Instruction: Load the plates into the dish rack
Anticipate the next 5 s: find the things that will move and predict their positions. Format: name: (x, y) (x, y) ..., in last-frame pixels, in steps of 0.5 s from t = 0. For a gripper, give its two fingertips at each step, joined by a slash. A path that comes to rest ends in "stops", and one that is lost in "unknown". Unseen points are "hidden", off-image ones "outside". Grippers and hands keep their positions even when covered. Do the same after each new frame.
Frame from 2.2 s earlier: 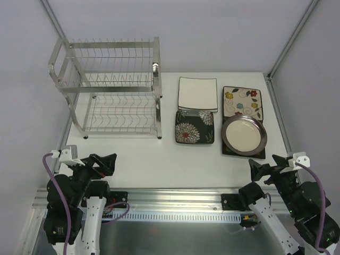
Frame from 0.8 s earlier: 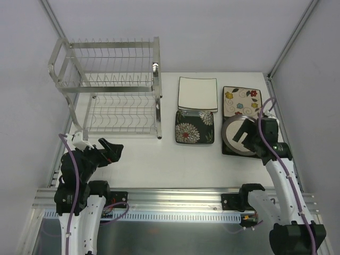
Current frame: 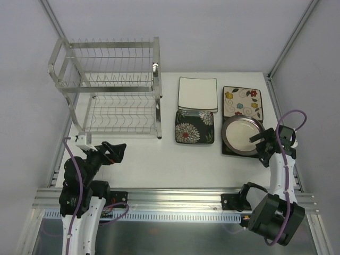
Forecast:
robot's right gripper: (251, 142)/(260, 158) (250, 142)/(256, 159) (251, 141)/(256, 158) (253, 141)/(258, 158) (257, 139)/(263, 156) (253, 141)/(259, 158) (250, 141)/(256, 157) (254, 140)/(261, 156) (256, 137)/(263, 153) (253, 137)/(259, 153) (251, 135)/(255, 149)

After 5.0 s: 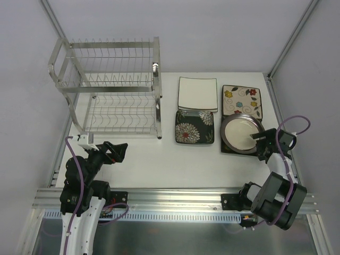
round cream plate with dark metallic rim: (243, 133) (240, 129) (238, 124) (237, 124) (231, 122) (212, 124) (200, 131) (193, 135) (193, 136) (190, 139) (182, 145)
robot's left gripper: (110, 143)/(126, 143) (112, 143)/(128, 144) (115, 144)/(131, 145) (120, 140)/(134, 138) (128, 133)/(140, 129) (147, 139)/(161, 135) (161, 138)/(175, 135) (170, 137)/(181, 135) (175, 137)/(177, 136) (174, 137)/(175, 137) (166, 138)/(167, 139)
robot's right gripper: (252, 135)/(255, 149) (251, 134)/(253, 144) (249, 137)/(249, 138) (250, 136)/(250, 137) (247, 130)/(247, 130) (228, 130)/(228, 131) (216, 135)/(216, 135) (213, 136)/(213, 136) (213, 137)/(213, 137) (212, 139)/(217, 143) (217, 138)/(229, 142)

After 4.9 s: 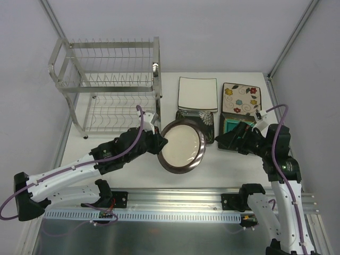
round cream plate with dark metallic rim: (182, 146) (180, 122) (161, 73) (115, 33) (71, 30) (63, 39) (64, 41) (65, 43) (63, 42) (62, 45) (64, 49)
robot's left gripper: (166, 139)/(168, 139) (164, 114)/(165, 115) (147, 56)/(148, 56) (93, 15)/(95, 15) (39, 19)/(41, 19) (43, 28)/(45, 28) (44, 28)/(46, 28) (47, 30)/(48, 30) (40, 29)/(42, 29) (43, 32)/(45, 33) (46, 36)/(48, 37)
robot's right gripper: (216, 138)/(227, 142) (226, 139)/(241, 145) (228, 140)/(244, 146) (225, 142)/(240, 147) (216, 143)/(231, 146) (210, 144)/(224, 146) stops

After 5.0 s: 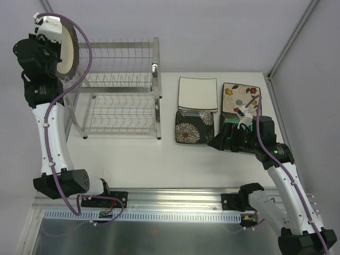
robot's left gripper: (46, 36)/(48, 37) (38, 29)/(41, 30) (27, 28)/(51, 31) (24, 44)/(58, 41) (69, 93)/(92, 89) (108, 130)/(124, 129) (117, 142)/(132, 141) (119, 144)/(133, 144) (120, 145)/(134, 144) stops
robot's right gripper: (209, 143)/(222, 144) (209, 143)/(222, 144) (209, 144)/(222, 144) (209, 144)/(223, 144) (213, 141)/(228, 142) (217, 141)/(234, 147) (233, 145)/(243, 160) (237, 143)/(240, 159) (241, 139)/(239, 153) (240, 138)/(238, 146) (241, 145)/(241, 146)

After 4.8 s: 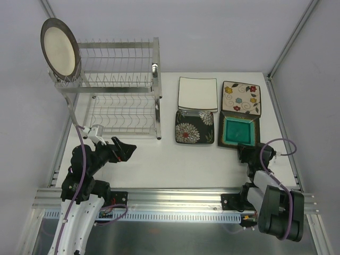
square teal plate with brown rim: (239, 131) (242, 133) (244, 135) (240, 129) (228, 127) (208, 130) (193, 133) (189, 133) (188, 133) (186, 135) (182, 132)
robot's left gripper: (122, 145)/(135, 145) (122, 146)/(136, 146) (124, 146)/(137, 146) (130, 143)/(141, 142) (136, 140)/(145, 137) (152, 137)/(163, 135) (160, 131)/(172, 130) (166, 129)/(174, 129) (172, 128)/(174, 128) (171, 128)/(172, 128) (166, 131)/(167, 131)
robot's right gripper: (239, 144)/(239, 147) (243, 147)/(243, 148) (249, 144)/(250, 145) (251, 137)/(251, 138) (244, 132)/(244, 132) (224, 133)/(225, 134) (213, 135)/(214, 135) (211, 133)/(211, 133) (210, 134)/(210, 134) (210, 135)/(211, 135) (211, 136)/(221, 136)

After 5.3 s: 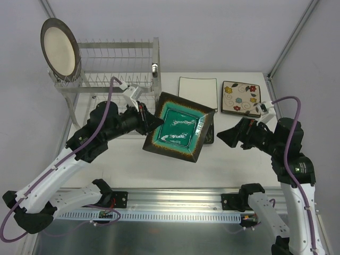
square teal plate with brown rim: (179, 127) (176, 80) (154, 44) (111, 19) (89, 13) (70, 14) (68, 24) (69, 38) (69, 39) (68, 40) (66, 39)
robot's left gripper: (163, 120)/(164, 120) (159, 77)/(161, 78) (136, 34)/(138, 34) (88, 7)/(90, 7) (64, 1)/(66, 1) (47, 3)/(49, 4) (48, 13)/(50, 13) (56, 27)/(58, 27) (59, 31)/(60, 32) (55, 28)/(57, 29) (51, 27)/(53, 28)
robot's right gripper: (218, 133)/(232, 134) (231, 133)/(249, 136) (232, 134)/(250, 137) (232, 134)/(250, 137) (231, 135)/(249, 138) (229, 135)/(247, 137) (228, 134)/(246, 137) (226, 135)/(243, 137) stops

